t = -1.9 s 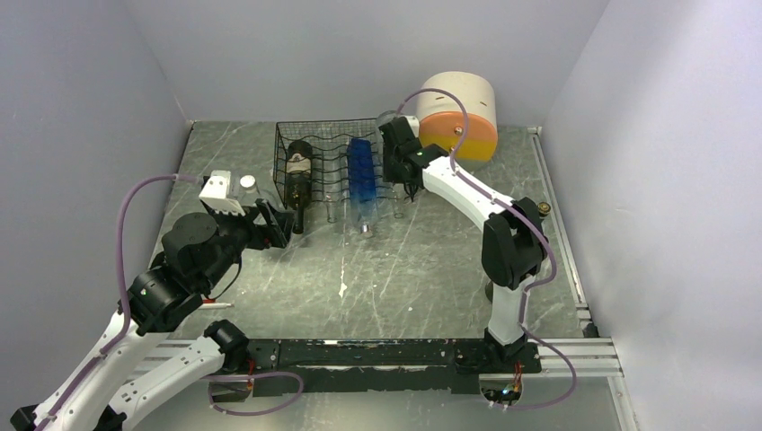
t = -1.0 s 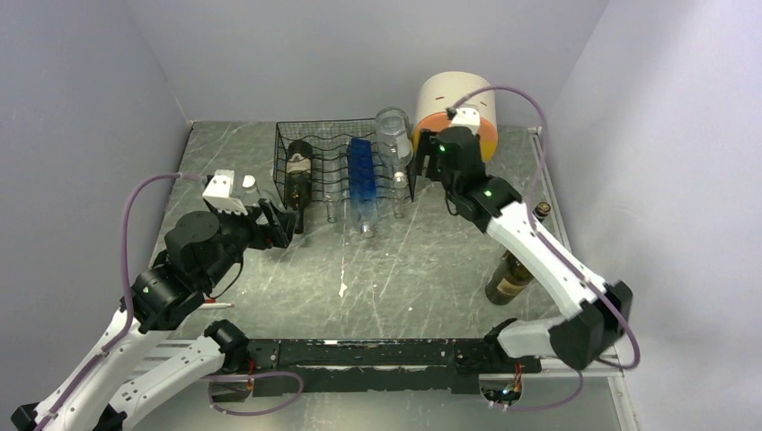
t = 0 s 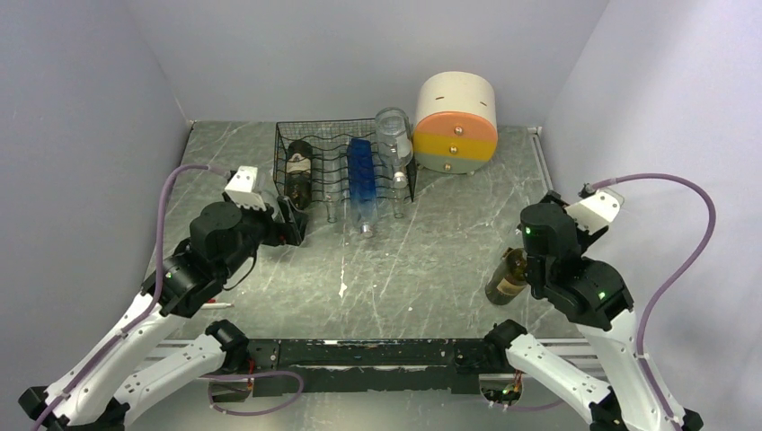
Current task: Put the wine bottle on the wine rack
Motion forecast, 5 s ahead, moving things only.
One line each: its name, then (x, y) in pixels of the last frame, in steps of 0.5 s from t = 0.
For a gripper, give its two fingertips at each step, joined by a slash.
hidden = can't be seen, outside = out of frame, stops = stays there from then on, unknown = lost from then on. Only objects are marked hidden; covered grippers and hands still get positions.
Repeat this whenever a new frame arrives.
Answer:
olive-green wine bottle: (510, 276) (510, 276) (489, 264) (455, 244) (450, 240) (446, 241) (421, 250) (391, 256) (369, 260) (360, 257) (358, 237)
robot's left gripper: (273, 208)/(308, 213) (279, 207)/(313, 213) (280, 206)/(314, 211) (282, 206)/(316, 212) (281, 206)/(315, 211) (282, 206)/(316, 212) (309, 213)/(337, 225) (352, 235)/(366, 258) (366, 249)/(372, 274) (372, 252)/(373, 274) (369, 223)/(375, 252)
robot's right gripper: (541, 209)/(567, 226) (536, 228)/(550, 238) (526, 226)/(537, 232) (459, 199)/(470, 199) (439, 203)/(459, 201) (449, 213)/(458, 212) (429, 218)/(438, 216) (392, 225)/(398, 221) (376, 224)/(379, 219) (371, 223)/(372, 217) (380, 213)/(391, 192)

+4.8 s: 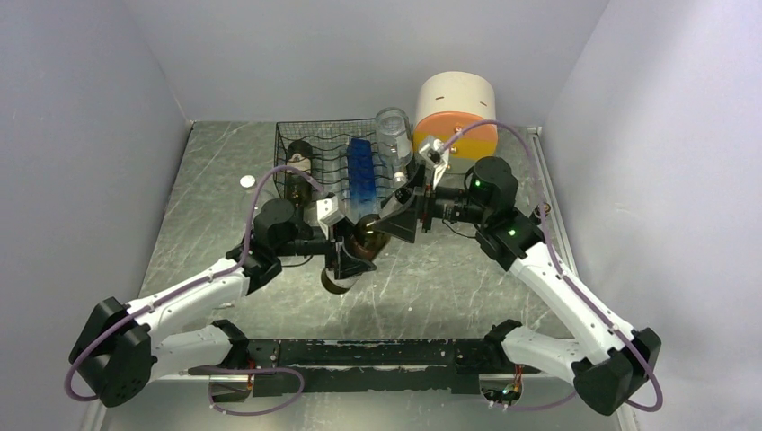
olive-green wine bottle: (360, 249) (356, 212) (357, 183) (362, 170) (367, 162) (370, 164) (379, 161) (397, 149) (386, 151) (375, 152) (367, 148)
robot's left gripper: (370, 239)/(375, 264) (360, 197)/(367, 232) (370, 161)/(368, 194) (380, 149)/(370, 173) (390, 155)/(376, 176) (391, 158)/(376, 178) (389, 149)/(377, 177) (360, 145)/(372, 185) (292, 152)/(332, 163) (269, 176)/(306, 166) (269, 175)/(307, 169)
robot's right gripper: (373, 224)/(380, 204) (407, 207)/(424, 184) (413, 205)/(435, 186) (401, 211)/(422, 197) (391, 214)/(404, 206) (390, 219)/(397, 215) (398, 213)/(405, 210) (408, 202)/(417, 200) (393, 196)/(402, 195) (368, 201)/(377, 202) (359, 187)/(368, 189)

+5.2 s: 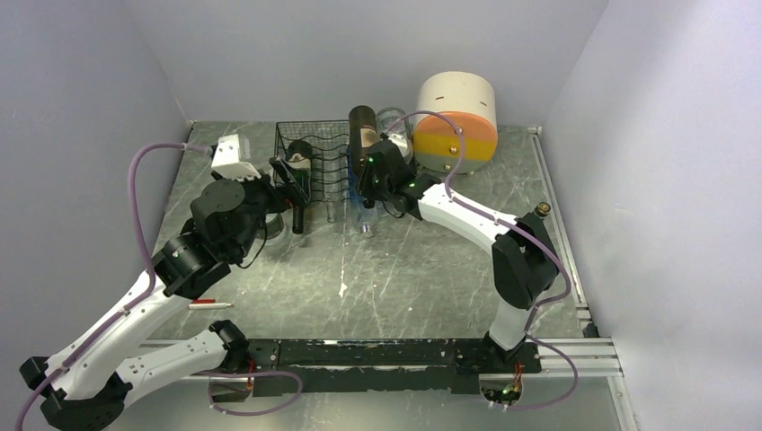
clear bottle with black-gold label: (519, 240) (519, 240) (519, 240) (519, 240) (519, 240) (519, 240) (509, 239) (495, 236) (459, 238) (439, 236) (434, 233)
robot's left gripper: (269, 175)/(307, 170) (274, 175)/(311, 173) (278, 175)/(315, 175) (284, 175)/(320, 178) (294, 176)/(330, 180) (297, 175)/(333, 181) (301, 173)/(337, 179) (311, 172)/(346, 184) (344, 188)/(371, 211) (390, 215)/(407, 243) (415, 231)/(429, 264)
robot's right gripper: (357, 186)/(365, 188) (356, 192)/(365, 194) (351, 181)/(371, 185) (389, 160)/(414, 164) (485, 154)/(519, 167) (532, 179)/(562, 198) (528, 200)/(549, 214) (511, 201)/(522, 205) (466, 196)/(476, 197) (453, 195)/(462, 195) (449, 195)/(457, 196)

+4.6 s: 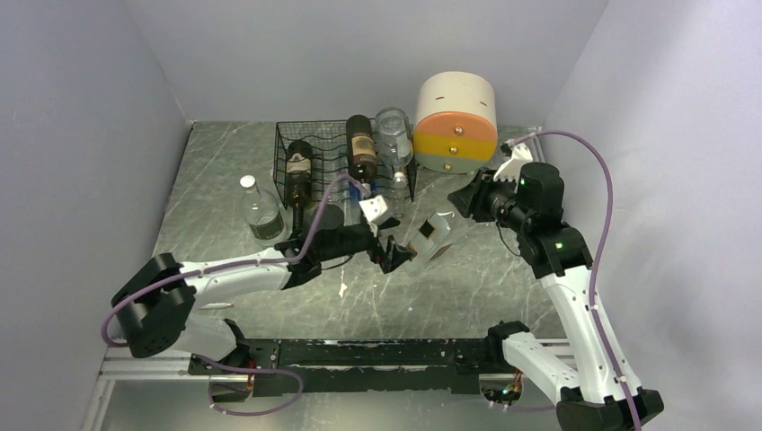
clear bottle with black-gold label: (437, 235) (433, 232) (433, 229) (433, 227) (434, 225) (437, 213) (437, 204) (438, 199) (439, 188) (433, 172) (370, 165)
robot's left gripper: (400, 224)/(416, 253) (420, 231)/(434, 264) (425, 227)/(436, 253) (430, 223)/(440, 249) (427, 220)/(427, 248) (443, 193)/(436, 216) (447, 191)/(436, 213) (446, 188)/(435, 210) (432, 176)/(429, 212) (357, 146)/(394, 170) (303, 146)/(347, 157)
robot's right gripper: (451, 195)/(460, 195) (448, 195)/(456, 195) (448, 193)/(456, 193) (450, 195)/(459, 195) (456, 189)/(483, 187) (447, 212)/(473, 206) (439, 224)/(464, 218) (438, 222)/(460, 216) (442, 215)/(464, 213) (436, 188)/(458, 189) (366, 189)/(390, 187)

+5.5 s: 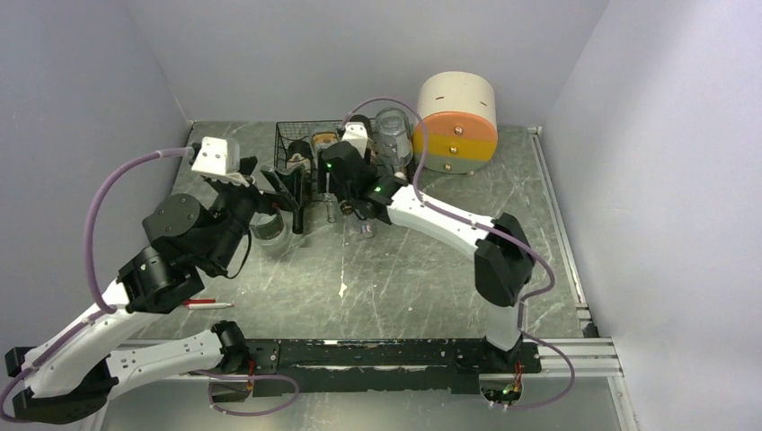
clear round bottle with white cap: (262, 214) (262, 214) (262, 214) (262, 214) (262, 214) (262, 214) (262, 214) (262, 214) (271, 234) (285, 257) (297, 265)
robot's left gripper: (257, 156)/(301, 163) (249, 168)/(293, 175) (252, 170)/(296, 177) (243, 156)/(289, 164) (240, 150)/(286, 158) (224, 151)/(270, 157) (222, 151)/(269, 157) (221, 145)/(268, 150) (222, 144)/(269, 149) (233, 156)/(279, 161) (261, 171)/(306, 173)
robot's right gripper: (322, 176)/(347, 175) (316, 170)/(341, 171) (314, 166)/(338, 167) (305, 139)/(338, 140) (272, 184)/(297, 169) (238, 201)/(260, 183) (240, 192)/(253, 181) (240, 195)/(252, 184) (251, 203)/(260, 194) (270, 246)/(278, 236) (299, 251)/(308, 243)

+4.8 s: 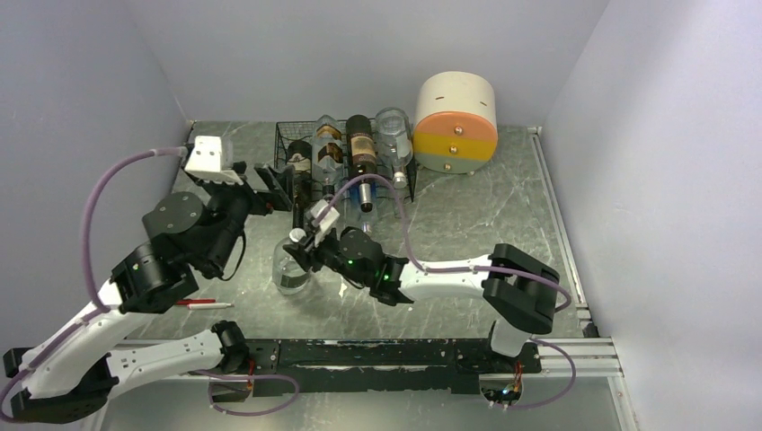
clear round bottle with white cap: (292, 264) (303, 267) (311, 270) (316, 272) (317, 272) (316, 274) (314, 274) (307, 259) (298, 235) (287, 205) (272, 151)
robot's left gripper: (247, 162)/(293, 165) (288, 185)/(329, 187) (285, 235)/(319, 233) (279, 250)/(312, 242) (284, 254)/(316, 246) (284, 257)/(316, 249) (283, 255)/(314, 248) (270, 238)/(302, 229) (244, 212)/(279, 203) (211, 197)/(249, 188) (177, 199)/(217, 191)
robot's right gripper: (286, 247)/(294, 238) (319, 262)/(327, 254) (351, 299)/(357, 291) (357, 306)/(364, 297) (357, 304)/(366, 292) (342, 299)/(352, 286) (343, 297)/(348, 289) (349, 298)/(355, 289) (347, 293)/(354, 285) (299, 241)/(309, 236) (272, 191)/(284, 189)

